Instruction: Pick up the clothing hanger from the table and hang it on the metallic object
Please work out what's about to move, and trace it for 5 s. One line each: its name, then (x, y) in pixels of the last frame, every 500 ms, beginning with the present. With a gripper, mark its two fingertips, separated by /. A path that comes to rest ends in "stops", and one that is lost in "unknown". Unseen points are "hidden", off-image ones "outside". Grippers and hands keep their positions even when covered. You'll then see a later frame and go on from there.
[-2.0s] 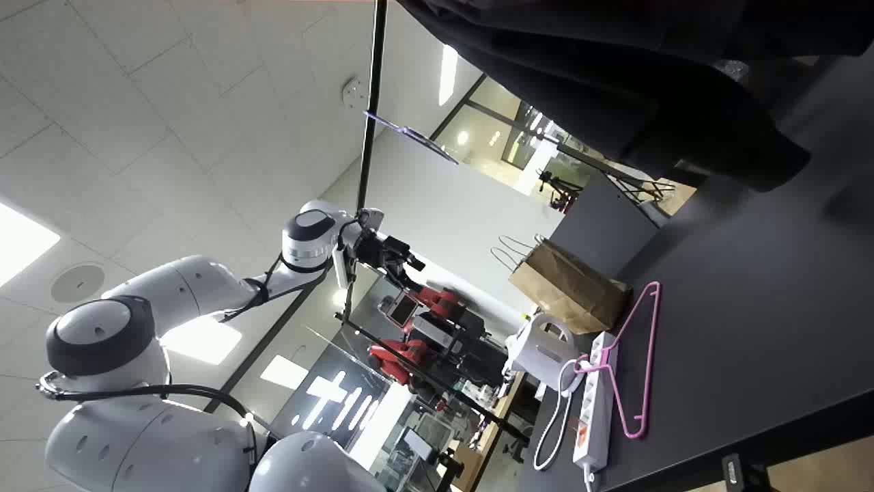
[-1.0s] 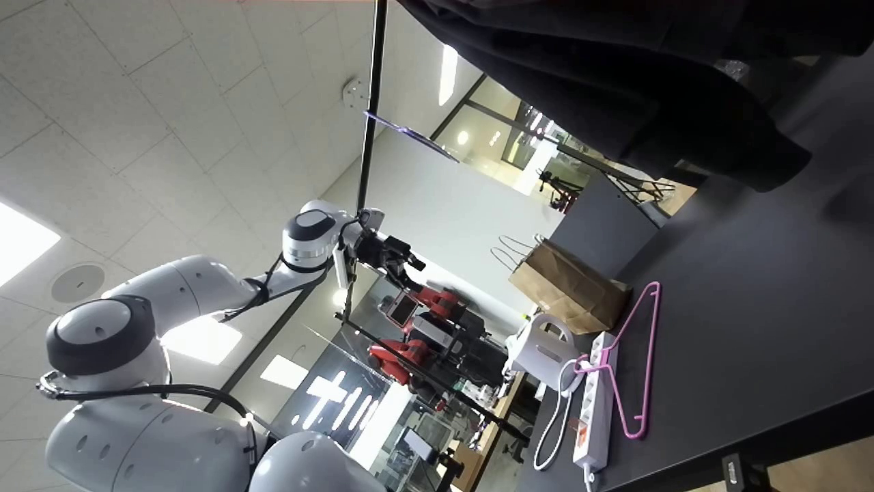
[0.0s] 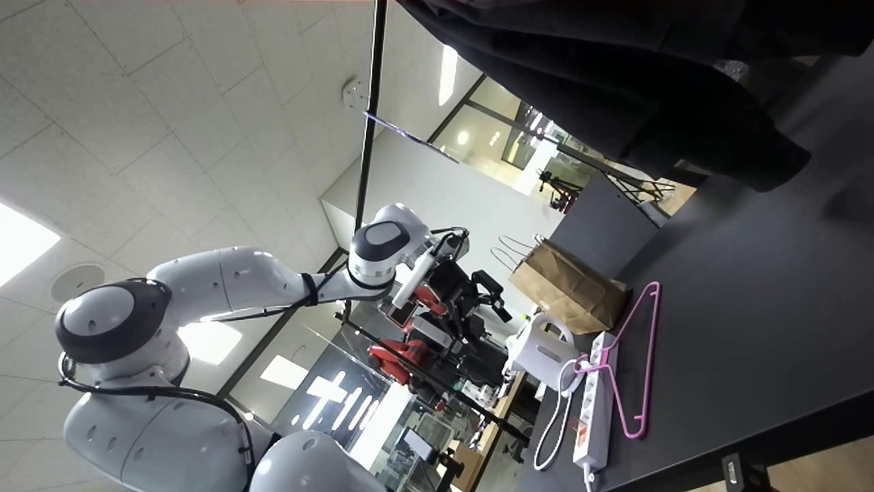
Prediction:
pink clothing hanger: (628, 361) (628, 361) (628, 361) (628, 361) (628, 361) (628, 361) (628, 361) (625, 354) (621, 343) (616, 332) (601, 319)
gripper: (509, 320)/(483, 348) (516, 319)/(491, 347) (588, 338)/(560, 366) (622, 357)/(593, 385) (621, 356)/(593, 384) (622, 353)/(596, 382) (632, 366)/(609, 393) (636, 381)/(627, 392) (638, 382)/(636, 385) (626, 363)/(624, 366) (590, 343)/(588, 345)

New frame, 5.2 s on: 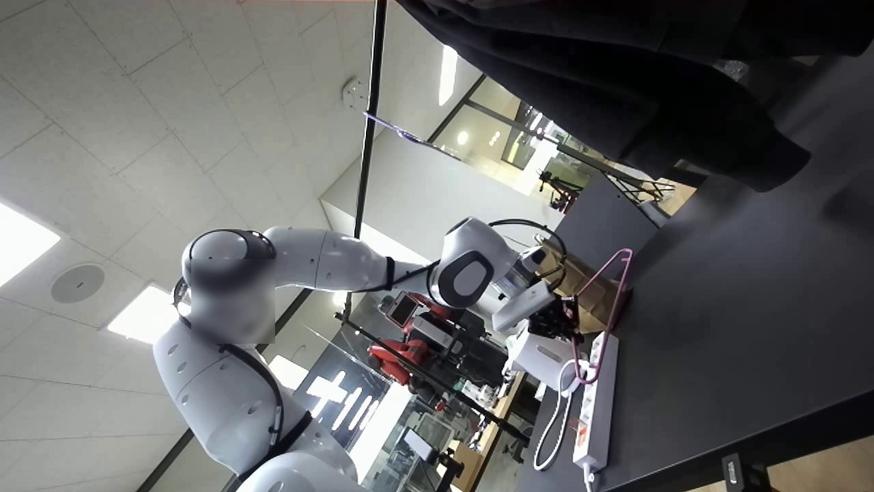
pink clothing hanger: (593, 314) (591, 317) (591, 317) (552, 306) (516, 293) (493, 282) (489, 280) (458, 272) (428, 267) (405, 266) (392, 261)
gripper: (583, 341)/(580, 342) (580, 341)/(577, 343) (581, 342)/(578, 343) (551, 332)/(548, 334) (505, 314)/(502, 315) (493, 304)/(490, 305) (492, 302)/(489, 304) (463, 283)/(461, 285) (432, 287)/(429, 289) (408, 284)/(405, 286) (392, 279)/(389, 280)

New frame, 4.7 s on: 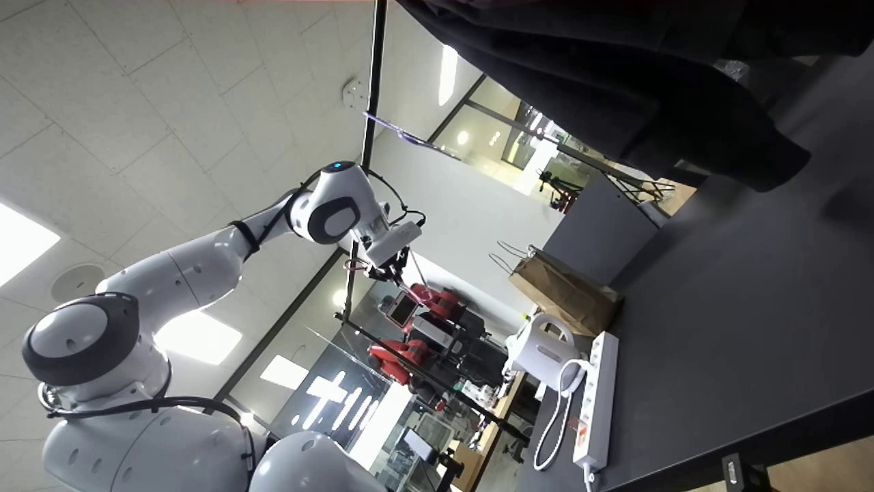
pink clothing hanger: (399, 265) (388, 259) (391, 254) (391, 254) (392, 251) (393, 243) (393, 237) stops
gripper: (401, 283)/(399, 285) (390, 276)/(387, 278) (394, 273)/(392, 274) (394, 273)/(392, 274) (394, 270)/(392, 272) (392, 260)/(389, 262) (395, 254)/(393, 255) (397, 248)/(395, 250) (401, 246)/(399, 248) (393, 253)/(390, 254) (387, 255)/(384, 255)

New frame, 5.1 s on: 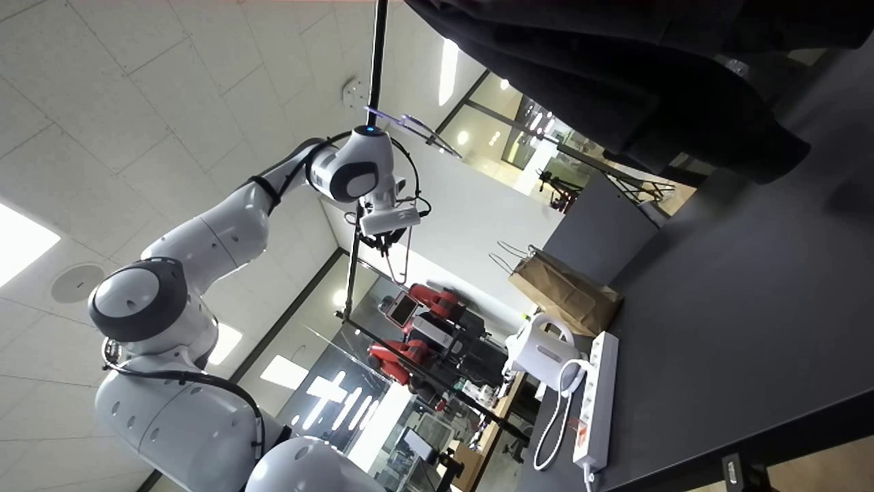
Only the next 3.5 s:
gripper: (387, 255)/(384, 256) (390, 257)/(387, 257) (390, 258)/(383, 260) (395, 255)/(371, 259) (383, 252)/(351, 261) (368, 239)/(338, 256) (368, 205)/(349, 232) (366, 188)/(354, 218)

